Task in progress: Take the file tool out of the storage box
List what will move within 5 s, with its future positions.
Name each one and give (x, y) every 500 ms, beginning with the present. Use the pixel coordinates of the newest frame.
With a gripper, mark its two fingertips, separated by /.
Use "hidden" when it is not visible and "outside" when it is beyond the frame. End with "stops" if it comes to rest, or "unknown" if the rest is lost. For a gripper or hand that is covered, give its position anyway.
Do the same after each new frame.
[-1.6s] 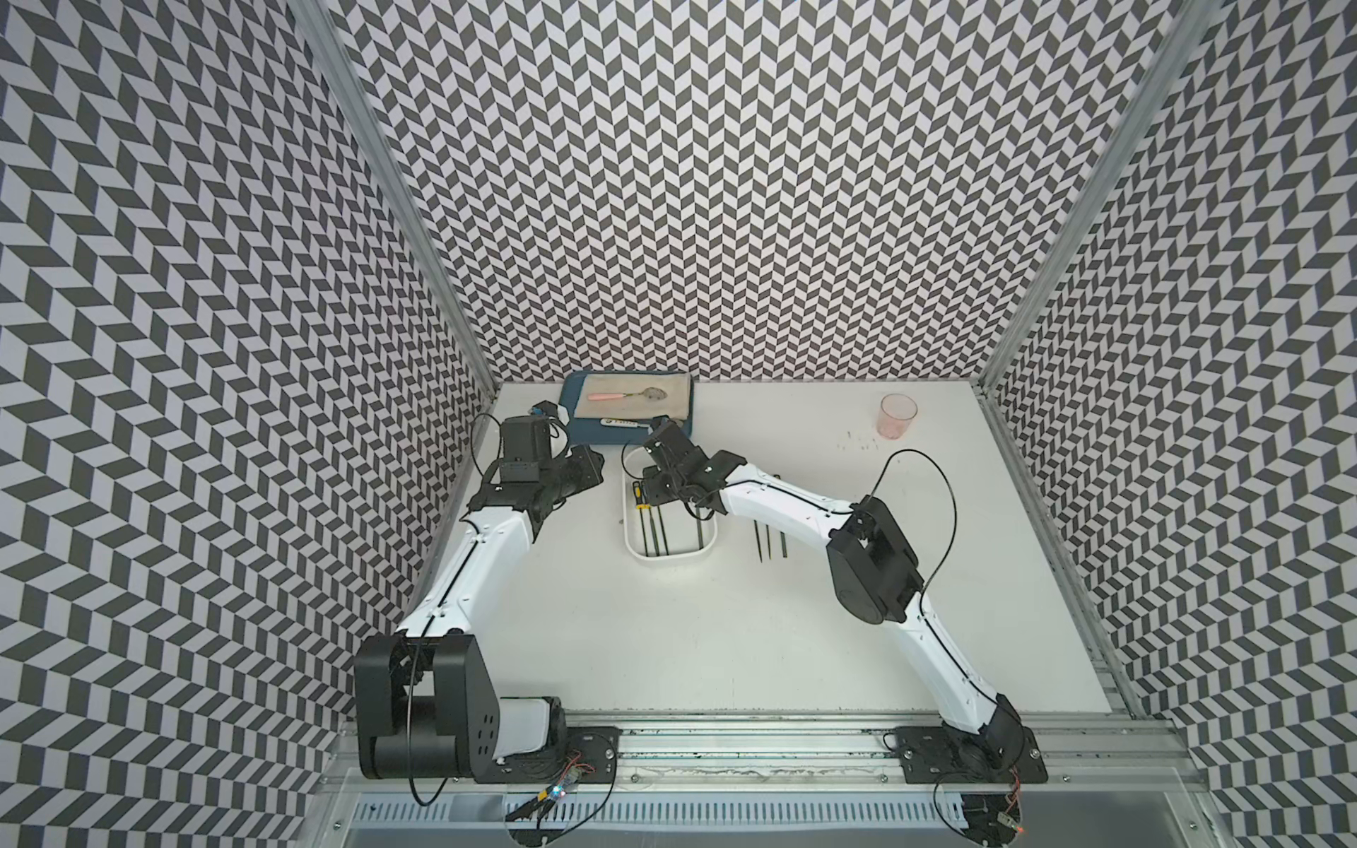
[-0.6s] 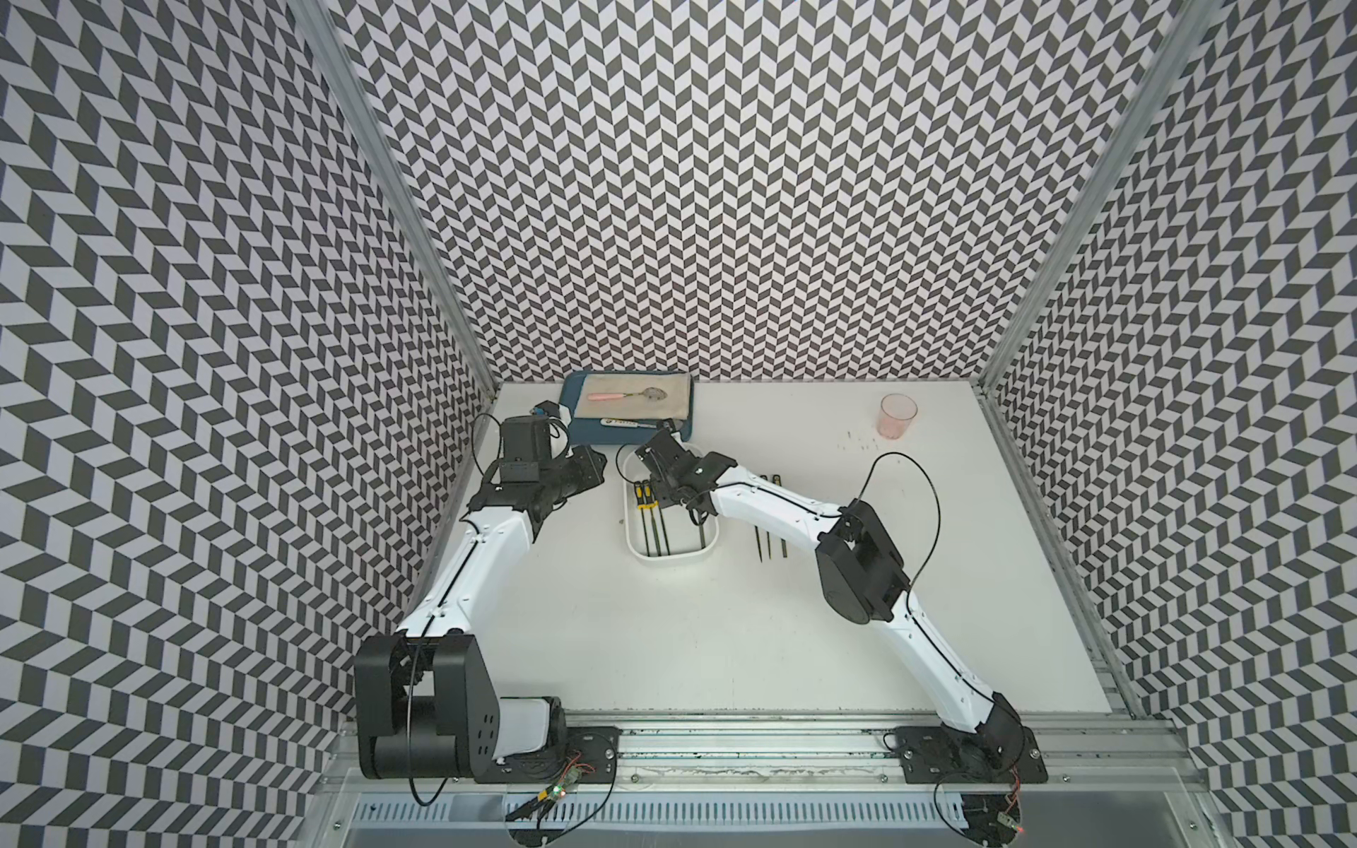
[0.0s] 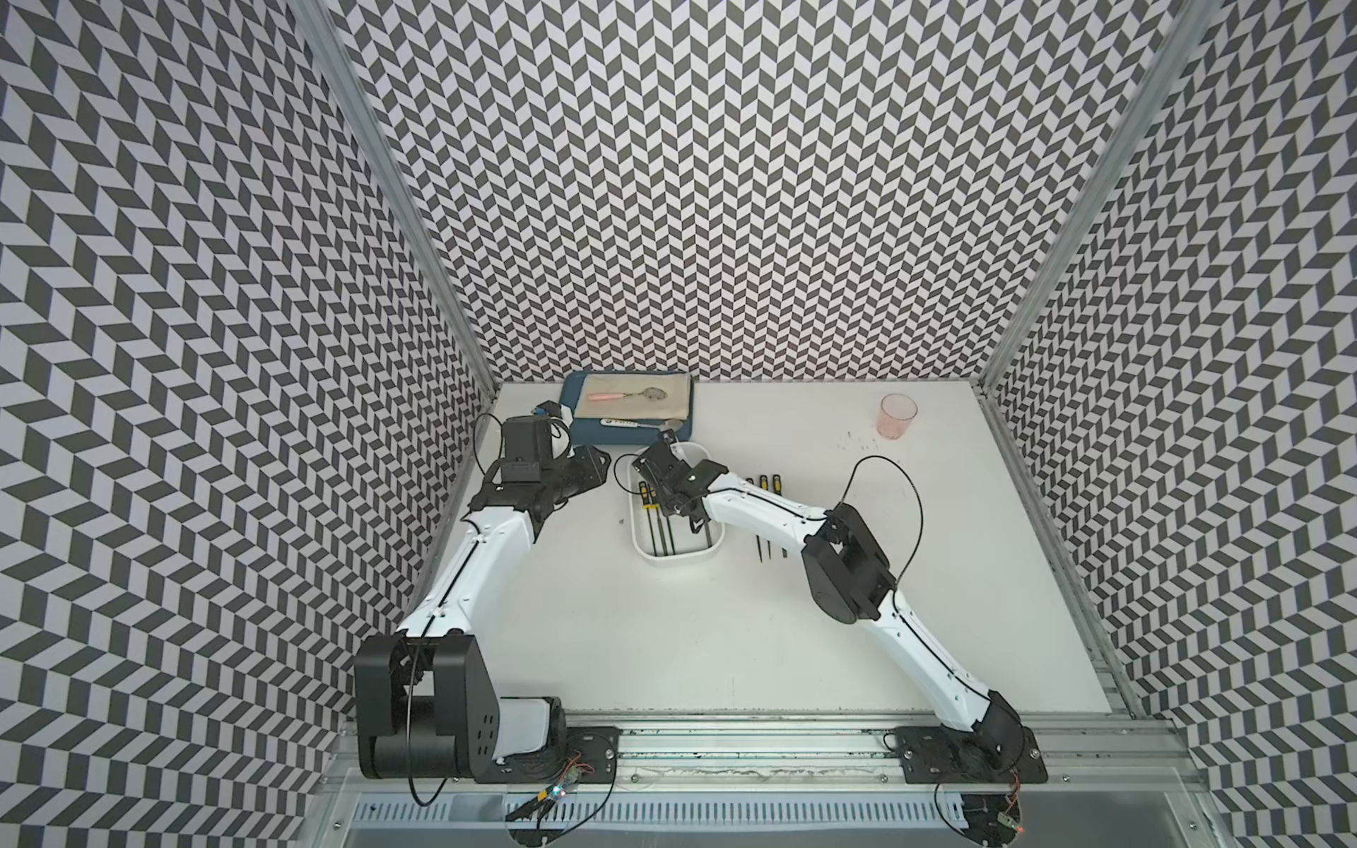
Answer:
file with yellow-black handle: (704, 509) (704, 509) (704, 509) (704, 509) (707, 509) (708, 507) (693, 508) (676, 509) stops
right gripper: (668, 513)/(687, 509) (682, 494)/(700, 491) (695, 475)/(712, 473) (698, 497)/(716, 494) (701, 508)/(717, 506) (700, 507)/(713, 505) (699, 505)/(711, 503) (698, 504)/(711, 501) (696, 507)/(713, 505) (683, 482)/(700, 478) (666, 488)/(683, 485)

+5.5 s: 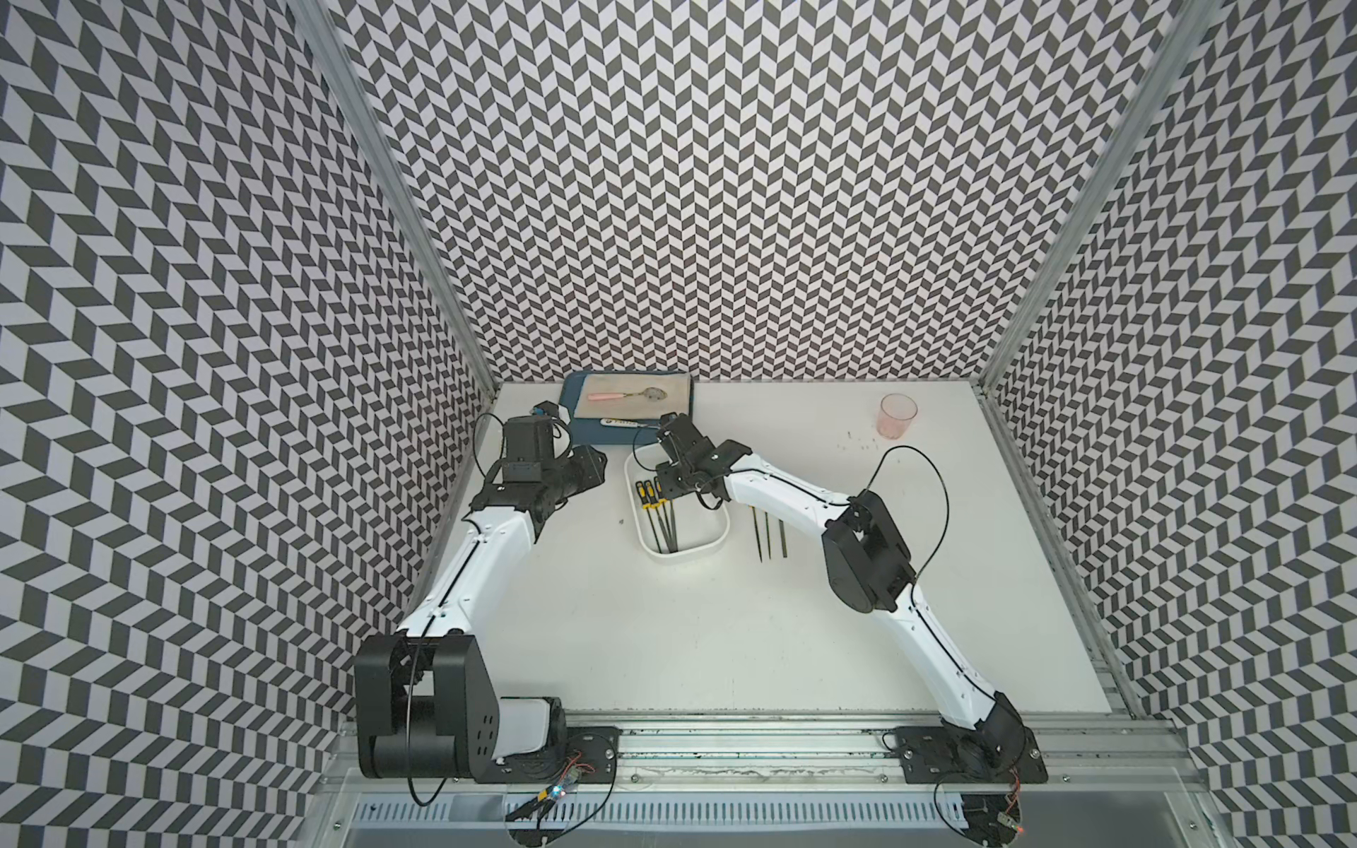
file with yellow-black handle: (672, 511) (672, 511) (677, 510) (686, 493) (703, 468) (784, 496) (801, 504) stops
right gripper: (659, 496)/(676, 494) (660, 499)/(677, 496) (666, 502)/(681, 497) (674, 485)/(686, 481) (693, 459)/(705, 457) (774, 485)/(787, 483) (792, 494)/(805, 492) stops

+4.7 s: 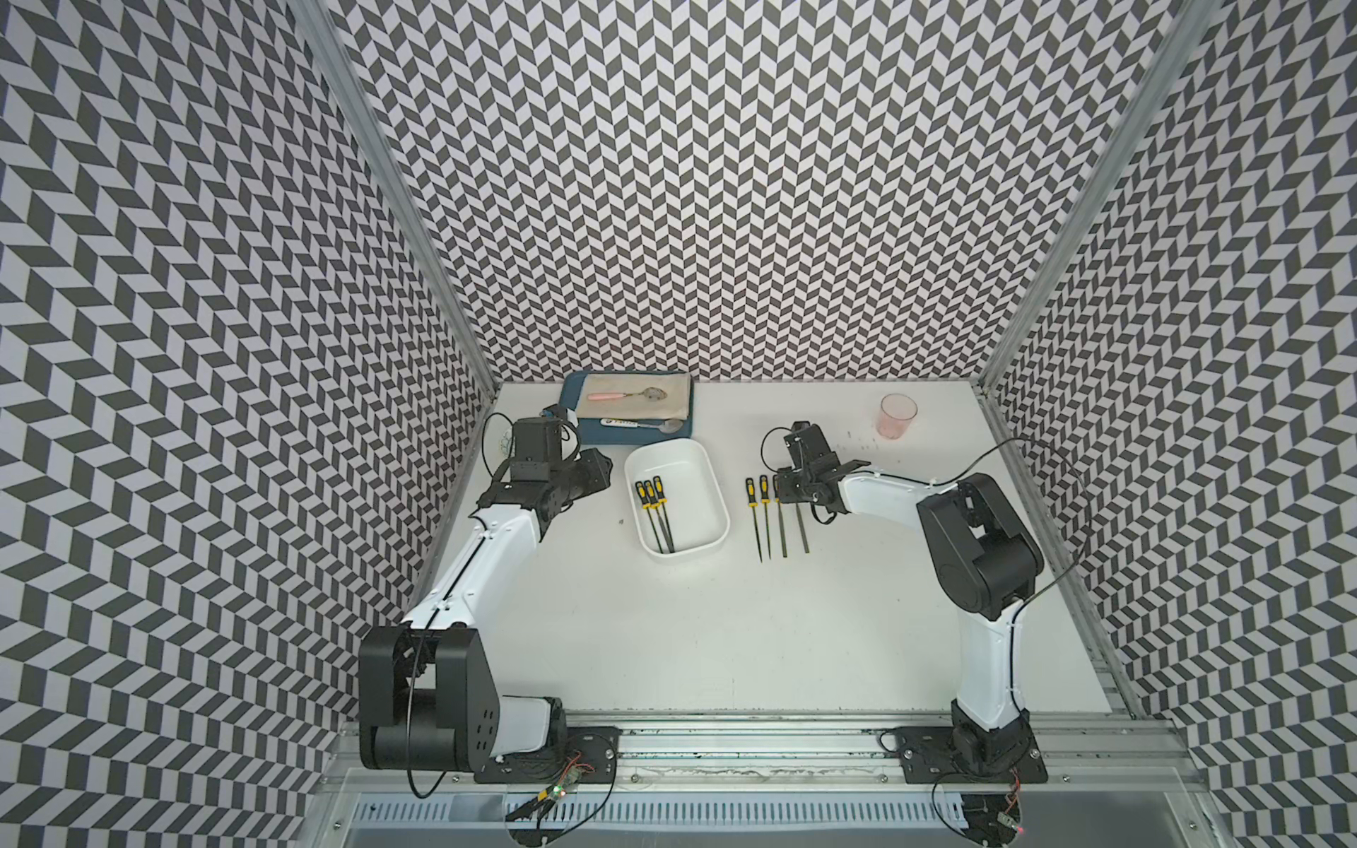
right gripper: (791, 500)/(804, 498) (791, 500)/(804, 498) (790, 500)/(804, 498) (784, 499)/(803, 498) (771, 495)/(802, 494) (751, 489)/(779, 487) (734, 497)/(758, 495) stops

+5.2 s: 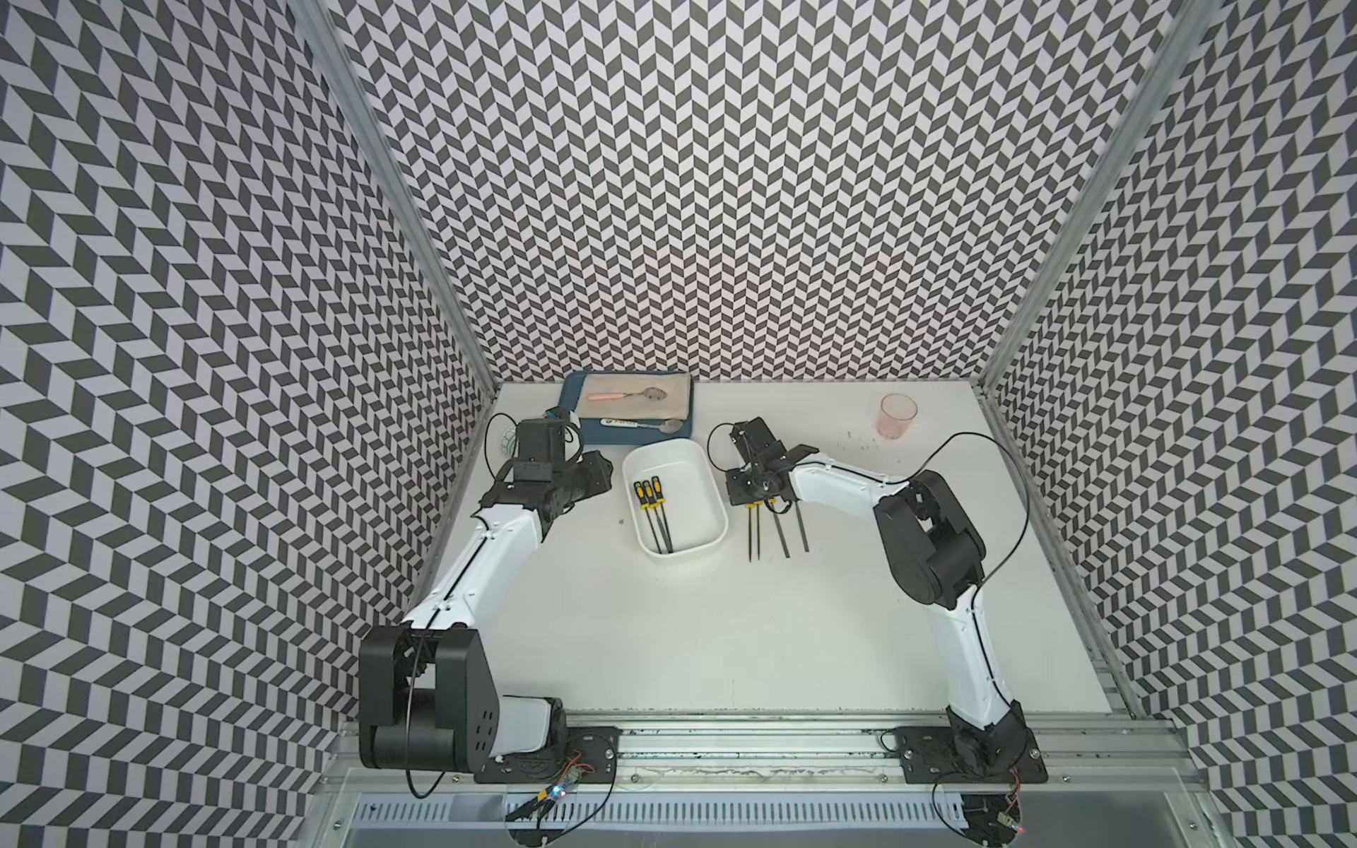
file with yellow-black handle: (662, 513) (662, 513) (662, 513) (662, 513) (662, 513) (662, 513) (664, 513) (674, 511) (682, 503) (691, 479) (756, 475)
right gripper: (734, 502)/(753, 500) (732, 483)/(751, 479) (676, 489)/(693, 483) (659, 497)/(676, 491) (655, 505)/(672, 498) (655, 505)/(672, 498) (658, 505)/(673, 500) (664, 506)/(677, 501) (668, 498)/(681, 491) (678, 472)/(691, 466) (744, 469)/(758, 465)

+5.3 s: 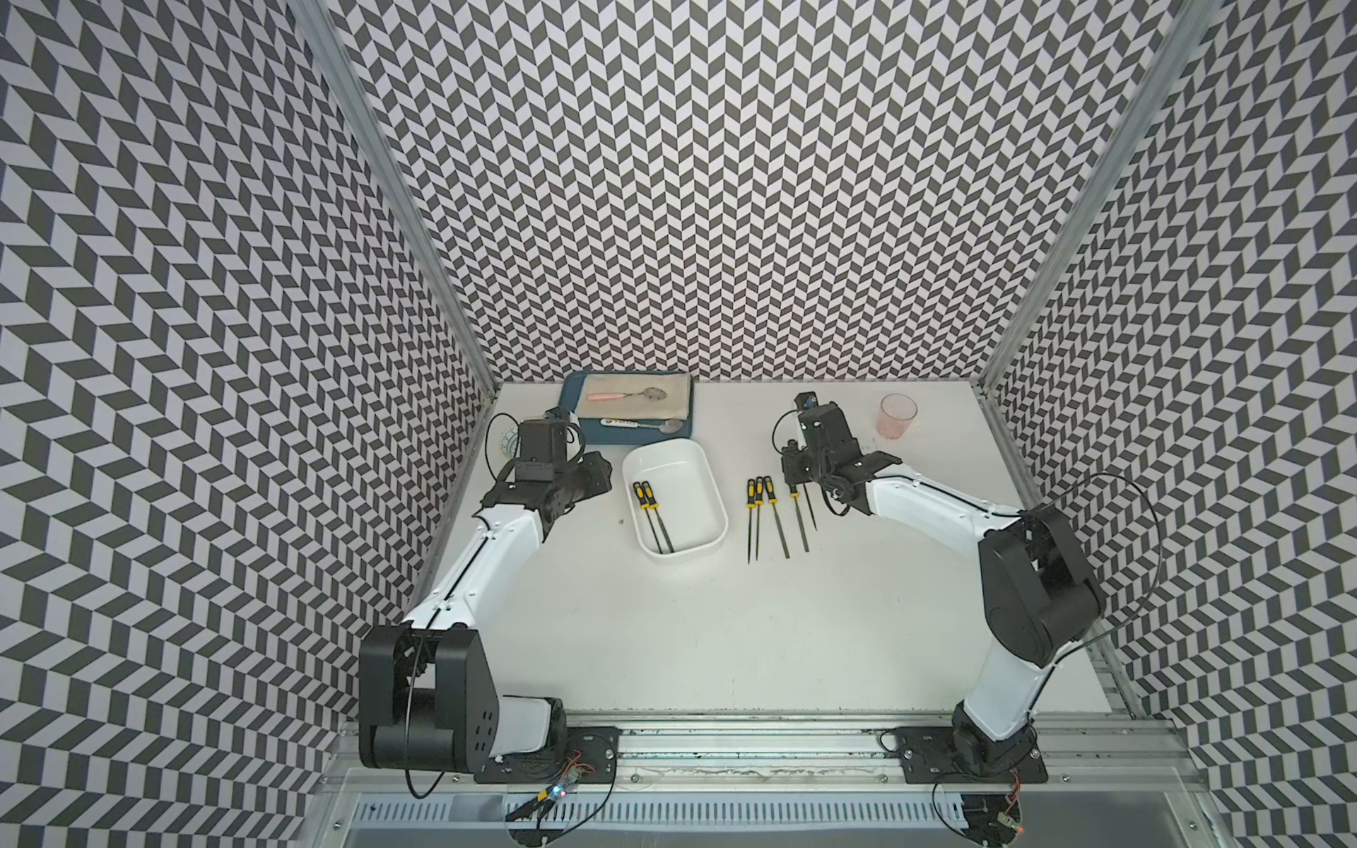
right gripper: (793, 481)/(808, 477) (808, 488)/(821, 485) (808, 496)/(821, 494) (806, 500)/(819, 497) (803, 500)/(821, 498) (801, 493)/(824, 491) (744, 480)/(765, 474) (688, 486)/(706, 479) (664, 499)/(682, 493) (654, 506)/(672, 499) (649, 509)/(667, 502)

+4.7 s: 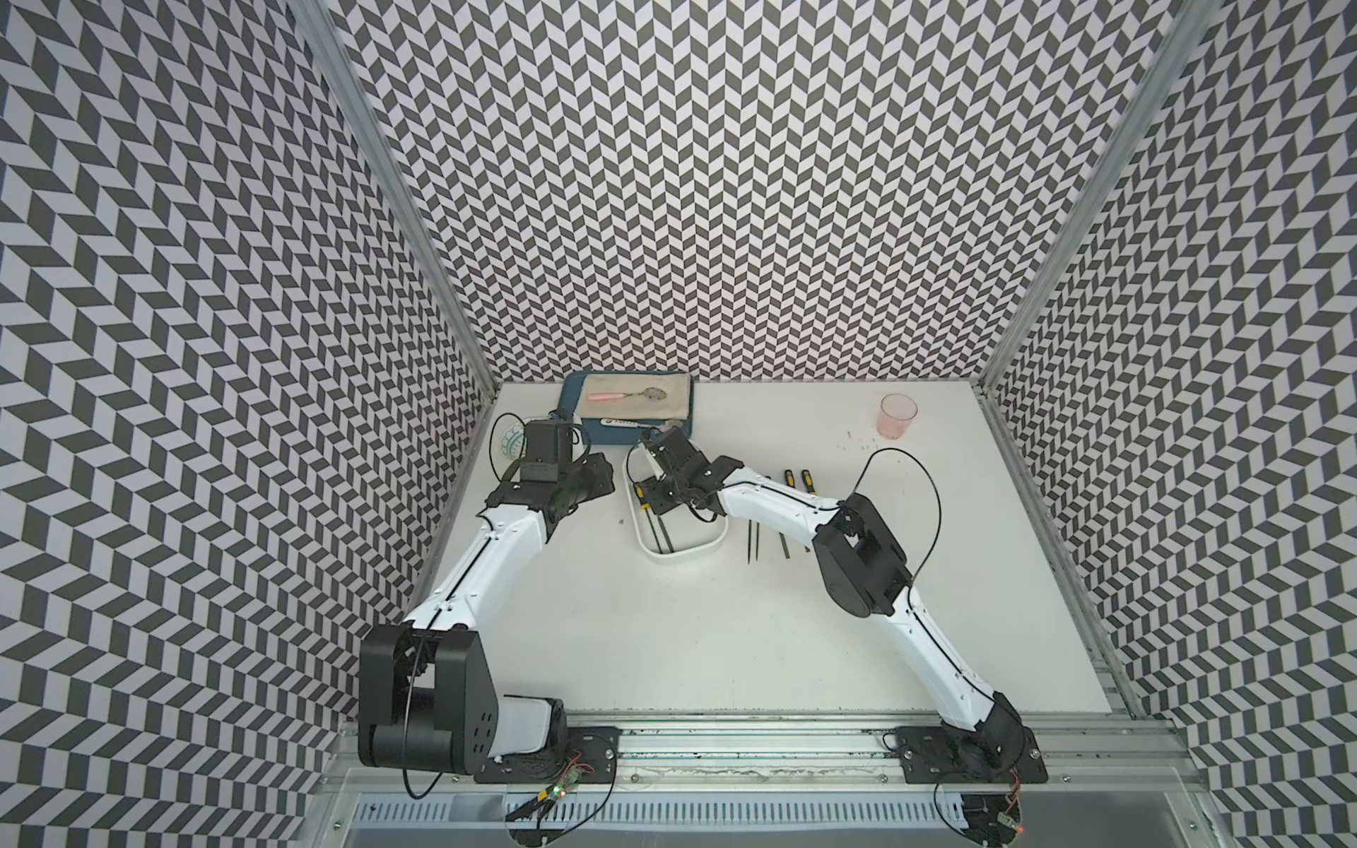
file with yellow-black handle: (657, 515) (657, 515) (657, 515) (674, 511) (681, 500) (698, 472) (787, 466) (816, 481) (827, 498) stops
right gripper: (649, 509)/(668, 502) (649, 509)/(666, 502) (653, 511)/(666, 505) (662, 507)/(674, 500) (668, 495)/(681, 489) (686, 466)/(698, 460) (776, 463)/(788, 459) (806, 477)/(818, 472) (816, 492)/(829, 488) stops

